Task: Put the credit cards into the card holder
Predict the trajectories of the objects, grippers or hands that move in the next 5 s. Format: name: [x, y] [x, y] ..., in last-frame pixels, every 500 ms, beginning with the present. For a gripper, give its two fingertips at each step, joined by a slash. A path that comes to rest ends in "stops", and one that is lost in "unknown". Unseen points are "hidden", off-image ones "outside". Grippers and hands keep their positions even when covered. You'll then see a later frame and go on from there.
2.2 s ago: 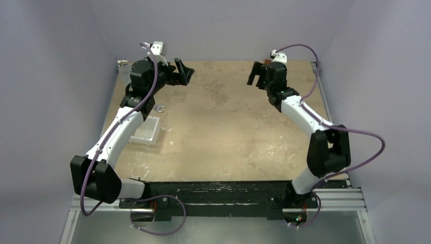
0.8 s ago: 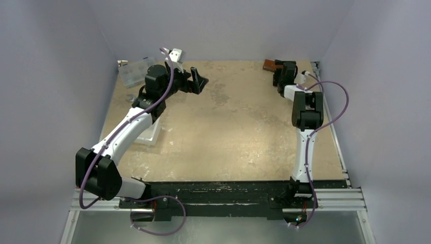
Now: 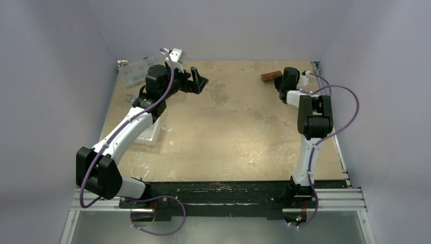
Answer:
brown leather card holder: [271, 76] [238, 110] [250, 134] [243, 137] [241, 134] [237, 130] [234, 126] [230, 123] [226, 123] stops
robot's left gripper: [191, 74]/[208, 80] [197, 87]/[212, 88] [192, 90]/[208, 89] [201, 95]/[215, 94] [206, 100]/[219, 99] [210, 104]/[222, 102] [225, 124]/[234, 123] [222, 132]/[228, 129] [221, 118]/[225, 116] [224, 121]/[224, 121] [222, 116]/[224, 115]
robot's right gripper: [275, 77]/[275, 78] [242, 107]/[243, 107] [241, 128]/[252, 124] [248, 127]/[261, 131] [240, 132]/[250, 137] [226, 117]/[240, 116] [246, 131]/[250, 133] [234, 118]/[239, 119] [237, 122]/[243, 122] [230, 128]/[237, 127] [227, 117]/[233, 116]

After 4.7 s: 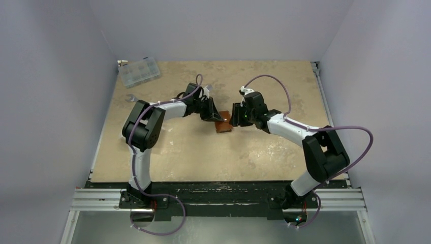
brown leather card holder: [224, 122] [224, 122] [224, 122] [224, 122] [224, 122] [224, 122] [224, 122] [223, 122] [222, 121] [217, 121] [210, 123]
robot's left gripper: [222, 120]/[223, 119] [222, 115]/[223, 115] [219, 117]/[219, 116] [218, 117]/[219, 116] [218, 117]/[219, 117] [219, 117]/[219, 117] [219, 117]/[220, 117] [219, 117]/[220, 117] [219, 116]/[219, 116] [200, 98]/[208, 97] [195, 94]/[201, 93]
robot's right gripper: [230, 122]/[238, 121] [225, 117]/[231, 116] [222, 119]/[230, 117] [228, 116]/[228, 116] [241, 119]/[242, 119] [242, 120]/[249, 120] [217, 113]/[227, 112] [225, 117]/[236, 118] [222, 120]/[231, 121] [217, 119]/[225, 120] [196, 125]/[204, 125]

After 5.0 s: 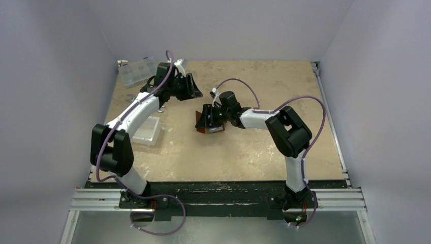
brown leather card holder: [209, 123] [209, 123] [209, 124] [208, 125] [203, 125] [198, 124] [197, 125] [196, 125] [196, 125] [195, 125] [198, 129]
robot's left gripper: [197, 96]/[202, 95] [203, 119]/[204, 119] [200, 128]/[201, 127] [200, 127]/[201, 127] [200, 127]/[200, 127] [180, 114]/[184, 113] [187, 112]/[190, 111] [196, 127]/[196, 127] [195, 129]/[197, 128] [194, 127]/[205, 127] [200, 125]/[213, 130]
robot's right gripper: [196, 126]/[204, 126] [200, 123]/[208, 123] [213, 118]/[221, 118] [212, 122]/[221, 122] [202, 122]/[209, 122] [191, 124]/[198, 124] [190, 121]/[198, 121] [206, 132]/[212, 131] [211, 125]/[221, 125] [217, 126]/[219, 126] [222, 137]/[222, 137]

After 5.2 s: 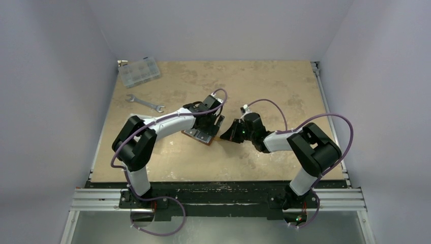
brown leather card holder: [200, 132] [200, 132] [200, 132] [201, 132] [201, 132] [201, 132] [201, 132] [201, 133] [201, 133] [201, 132] [208, 129]
robot's left gripper: [200, 127]/[213, 133] [199, 129]/[212, 135] [197, 128]/[208, 134] [193, 123]/[204, 128] [189, 120]/[201, 125] [196, 123]/[210, 128] [193, 126]/[208, 130] [208, 134]/[220, 135] [216, 131]/[227, 131] [204, 131]/[215, 131] [203, 129]/[214, 128]
robot's right gripper: [222, 136]/[222, 136] [221, 136]/[222, 136] [222, 136]/[222, 136] [222, 137]/[222, 137] [221, 138]/[222, 138] [221, 140]/[222, 140] [221, 140]/[221, 140] [221, 141]/[221, 141] [220, 142]/[220, 142] [221, 140]/[221, 140] [233, 119]/[239, 119]

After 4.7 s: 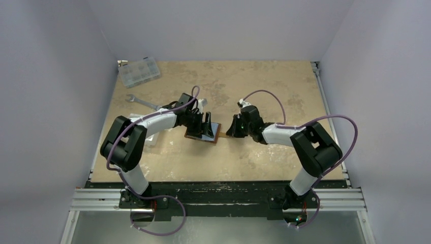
brown leather card holder: [203, 131] [213, 127] stops
robot's left gripper: [202, 136]/[213, 136] [207, 126]/[213, 125] [207, 129]/[209, 129] [204, 130]/[207, 129] [195, 126]/[203, 125] [145, 111]/[161, 105] [126, 122]/[142, 119] [124, 126]/[140, 127] [120, 125]/[136, 127] [120, 126]/[133, 128] [121, 126]/[128, 127]
robot's right gripper: [228, 133]/[228, 133] [225, 118]/[229, 117] [226, 128]/[226, 128] [223, 123]/[223, 123] [220, 126]/[221, 126] stops

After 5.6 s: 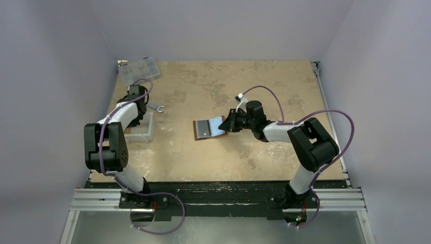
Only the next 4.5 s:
orange credit card: [127, 127] hidden hidden hidden [203, 129] [204, 131] stops
robot's left gripper: [122, 126]/[125, 126] [122, 126]/[123, 126] [121, 117]/[122, 117] [149, 94]/[150, 94] [197, 121]/[197, 121] [202, 130]/[202, 130] stops
robot's right gripper: [219, 127]/[220, 127] [219, 127]/[219, 127] [219, 127]/[219, 127] [222, 128]/[226, 127] [225, 125]/[234, 124] [227, 123]/[231, 123] stops

